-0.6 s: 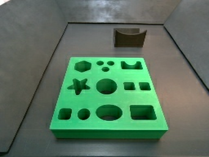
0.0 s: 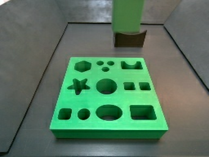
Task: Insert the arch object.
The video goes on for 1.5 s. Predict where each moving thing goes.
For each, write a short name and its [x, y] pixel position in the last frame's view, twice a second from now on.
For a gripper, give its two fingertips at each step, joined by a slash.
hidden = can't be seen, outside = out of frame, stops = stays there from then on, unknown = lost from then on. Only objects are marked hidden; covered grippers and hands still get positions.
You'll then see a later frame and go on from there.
green arch block: [128, 10] [133, 28] [135, 39] [136, 50]
robot gripper: outside [119, 24]/[148, 22] [121, 35]/[148, 33] [123, 46]/[148, 45]

